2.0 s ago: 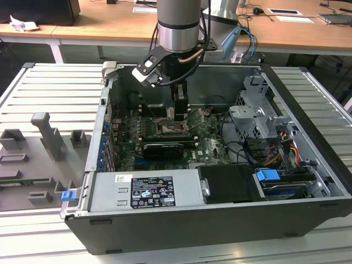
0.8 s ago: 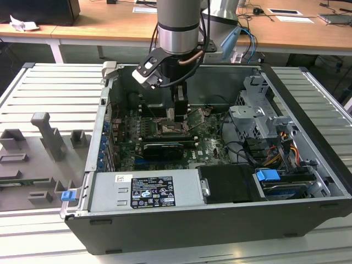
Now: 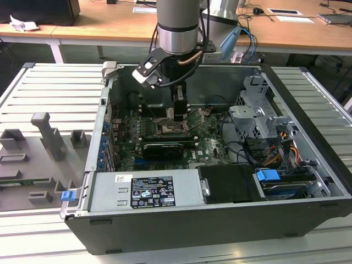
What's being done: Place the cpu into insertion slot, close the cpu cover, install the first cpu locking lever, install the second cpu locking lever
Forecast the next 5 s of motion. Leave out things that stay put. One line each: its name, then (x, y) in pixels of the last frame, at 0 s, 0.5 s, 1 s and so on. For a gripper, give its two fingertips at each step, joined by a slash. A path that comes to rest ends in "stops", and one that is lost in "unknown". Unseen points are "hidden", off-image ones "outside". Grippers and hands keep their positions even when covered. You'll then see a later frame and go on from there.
square silver CPU: (175, 114) (175, 114) (175, 115) (175, 116) (175, 116) (175, 117) (174, 117) (174, 118) (174, 118) (174, 120) (174, 122)
gripper: (179, 123)/(177, 111) (178, 124)/(177, 112) (178, 124)/(176, 113) (178, 125)/(176, 113) (178, 125)/(176, 114) (177, 125)/(176, 113) (177, 126)/(175, 115) (177, 127)/(175, 116) (176, 128)/(175, 117) (176, 129)/(175, 118) (176, 131)/(175, 120)

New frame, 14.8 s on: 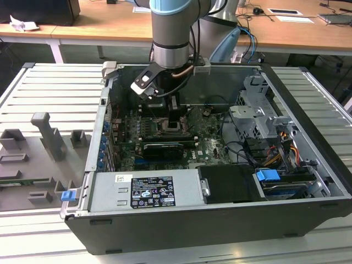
gripper: (173, 130)/(171, 119) (173, 128)/(172, 123) (172, 126)/(172, 126) (172, 125)/(172, 125) (172, 125)/(172, 125) (173, 125)/(173, 125) (174, 125)/(174, 124) (175, 124)/(175, 124) (175, 124)/(175, 124) (176, 123)/(176, 123) (176, 118)/(176, 117)

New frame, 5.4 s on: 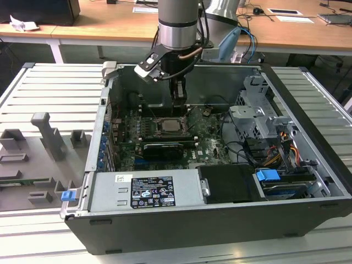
gripper: (177, 114)/(177, 114) (178, 112)/(178, 112) (185, 112)/(185, 112) (191, 112)/(191, 112) (192, 110)/(192, 110) (196, 109)/(196, 108) (203, 110)/(203, 110) (207, 112)/(206, 112) (206, 115)/(206, 115) (205, 115)/(205, 115) (203, 115)/(203, 115)

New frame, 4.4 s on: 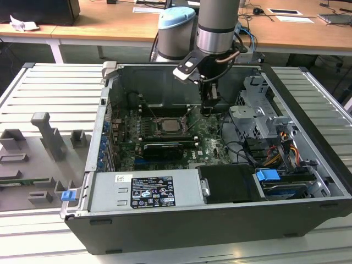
gripper: (205, 115)/(205, 115) (203, 115)/(203, 115) (202, 115)/(202, 115) (201, 115)/(201, 115) (201, 116)/(201, 115) (200, 116)/(200, 115) stops

